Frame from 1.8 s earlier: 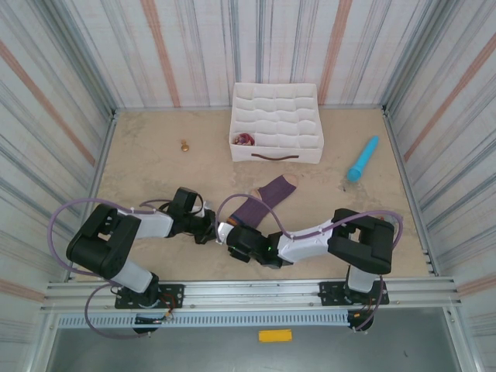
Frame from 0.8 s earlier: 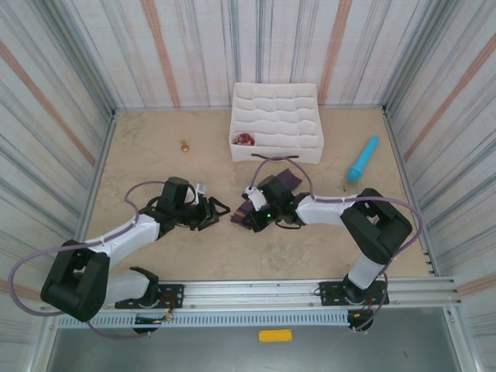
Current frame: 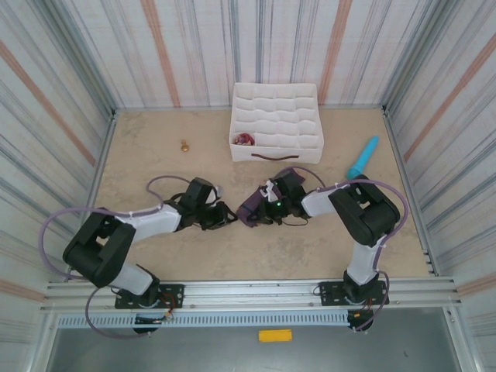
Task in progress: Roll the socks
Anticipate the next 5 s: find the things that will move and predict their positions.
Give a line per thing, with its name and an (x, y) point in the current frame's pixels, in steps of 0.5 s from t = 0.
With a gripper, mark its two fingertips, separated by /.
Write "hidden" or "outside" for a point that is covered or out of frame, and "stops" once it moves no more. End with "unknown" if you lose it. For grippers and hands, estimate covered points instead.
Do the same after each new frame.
purple sock: (270, 195) (273, 194) (276, 193) (279, 192) (278, 193) (278, 194) (278, 194) (275, 198) (274, 198) (278, 196) (282, 195)
robot's left gripper: (231, 221)/(237, 219) (240, 217)/(245, 215) (246, 212)/(246, 212) (246, 211)/(246, 211) (247, 212)/(247, 212) (247, 213)/(247, 212) (247, 213)/(247, 212) (244, 211)/(249, 209) (226, 204)/(241, 198) (218, 209)/(232, 202) (233, 216)/(244, 211)
robot's right gripper: (249, 219)/(249, 219) (251, 217)/(251, 217) (252, 215)/(253, 216) (257, 208)/(269, 209) (245, 228)/(256, 215) (244, 223)/(248, 213) (249, 219)/(253, 212) (250, 217)/(250, 217) (237, 224)/(237, 223) (253, 216)/(253, 215) (257, 215)/(257, 215)

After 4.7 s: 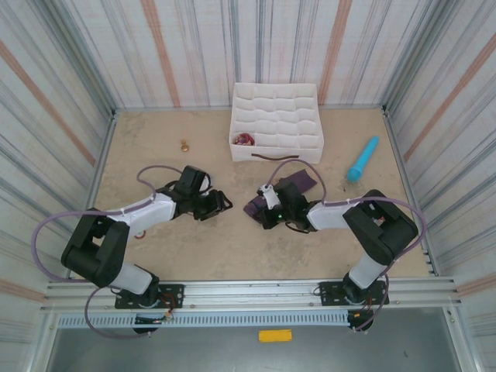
purple sock: (281, 195) (284, 195) (284, 195) (280, 191) (278, 192) (279, 192) (281, 191) (283, 195) (288, 199) (293, 202) (296, 202)
robot's left gripper: (219, 212)/(232, 206) (240, 214)/(250, 209) (250, 210)/(252, 209) (245, 200)/(246, 200) (244, 204)/(245, 204) (243, 204)/(244, 204) (225, 201)/(238, 194) (228, 205)/(239, 200) (234, 207)/(244, 203) (249, 215)/(257, 211) (257, 212)/(264, 208)
robot's right gripper: (255, 216)/(255, 216) (258, 214)/(258, 214) (258, 214)/(258, 214) (252, 217)/(261, 214) (246, 222)/(259, 209) (250, 209)/(251, 208) (253, 209)/(255, 209) (257, 210)/(258, 210) (262, 215)/(263, 216) (264, 215)/(265, 216) (267, 214)/(267, 215)

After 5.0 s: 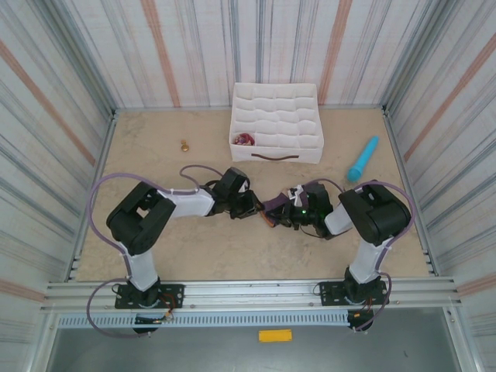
purple sock: (296, 202) (298, 202) (286, 200) (274, 199) (263, 198) (262, 199) (262, 199) (265, 198) (273, 195) (281, 192) (285, 190)
robot's left gripper: (257, 212)/(264, 208) (264, 207)/(265, 207) (258, 207)/(259, 207) (240, 208)/(241, 208) (227, 208)/(228, 208) (227, 211)/(228, 211) (228, 212)/(229, 212) (223, 212)/(235, 208) (218, 202)/(232, 195) (223, 205)/(237, 199) (244, 202)/(256, 198)
robot's right gripper: (267, 214)/(267, 215) (268, 211)/(269, 212) (270, 199)/(276, 203) (256, 192)/(263, 195) (248, 201)/(259, 197) (237, 231)/(246, 218) (232, 223)/(238, 213) (241, 218)/(242, 216) (251, 211)/(252, 209) (260, 206)/(261, 206) (263, 202)/(264, 203)

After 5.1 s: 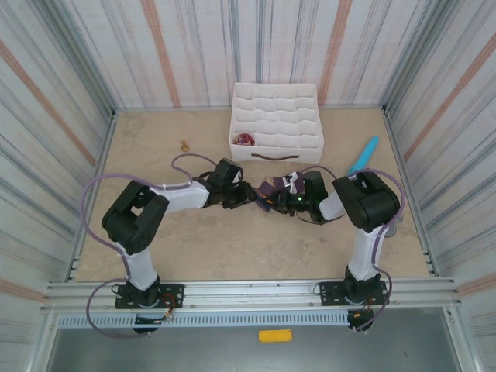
purple sock: (286, 190) (287, 190) (285, 191) (278, 195) (276, 195) (276, 195) (276, 194) (277, 192) stops
robot's left gripper: (247, 201)/(257, 197) (254, 197)/(258, 196) (253, 196)/(254, 196) (247, 203)/(248, 203) (245, 206)/(246, 206) (245, 207)/(246, 207) (238, 204)/(246, 202) (229, 208)/(242, 202) (238, 203)/(250, 198) (242, 205)/(252, 201) (250, 201)/(255, 199)
robot's right gripper: (263, 202)/(264, 203) (264, 202)/(265, 203) (269, 203)/(275, 206) (252, 220)/(266, 211) (246, 227)/(255, 214) (247, 216)/(252, 210) (251, 212)/(252, 212) (254, 207)/(255, 206) (255, 207)/(256, 207) (259, 204)/(260, 204) (259, 202)/(259, 202)

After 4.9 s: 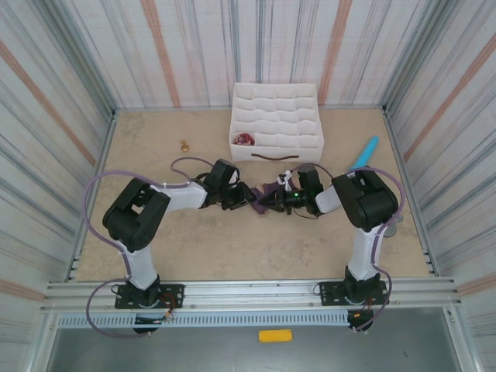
purple sock: (281, 193) (278, 194) (270, 198) (268, 200) (267, 201) (266, 200) (270, 197) (274, 195) (276, 194) (279, 192) (280, 191)
robot's left gripper: (248, 202)/(256, 199) (248, 199)/(250, 199) (242, 204)/(244, 204) (242, 206)/(243, 206) (242, 207)/(243, 206) (236, 206)/(246, 202) (229, 209)/(241, 204) (231, 207)/(243, 202) (240, 200)/(250, 196) (248, 195)/(257, 191) (250, 193)/(261, 188)
robot's right gripper: (259, 203)/(259, 203) (260, 201)/(265, 204) (246, 211)/(262, 203) (241, 222)/(250, 211) (245, 216)/(247, 212) (242, 216)/(242, 215) (252, 208)/(252, 207) (257, 205)/(257, 205) (260, 201)/(260, 201) (262, 196)/(262, 196) (263, 195)/(263, 195)

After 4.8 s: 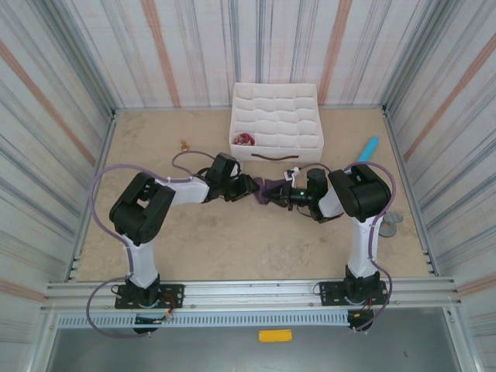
purple sock: (281, 191) (280, 191) (280, 194) (267, 204) (265, 203) (262, 202) (264, 197) (267, 195) (271, 194) stops
robot's left gripper: (249, 193)/(259, 189) (254, 194)/(262, 190) (256, 195)/(259, 194) (246, 206)/(249, 204) (246, 207)/(248, 205) (242, 206)/(245, 204) (236, 207)/(246, 201) (235, 206)/(246, 200) (237, 204)/(247, 199) (249, 196)/(259, 192) (255, 194)/(258, 192)
robot's right gripper: (263, 194)/(263, 195) (263, 195)/(263, 195) (266, 198)/(268, 200) (249, 210)/(263, 205) (242, 217)/(257, 206) (245, 210)/(253, 204) (248, 206)/(250, 205) (253, 203)/(255, 203) (264, 202)/(265, 202) stops

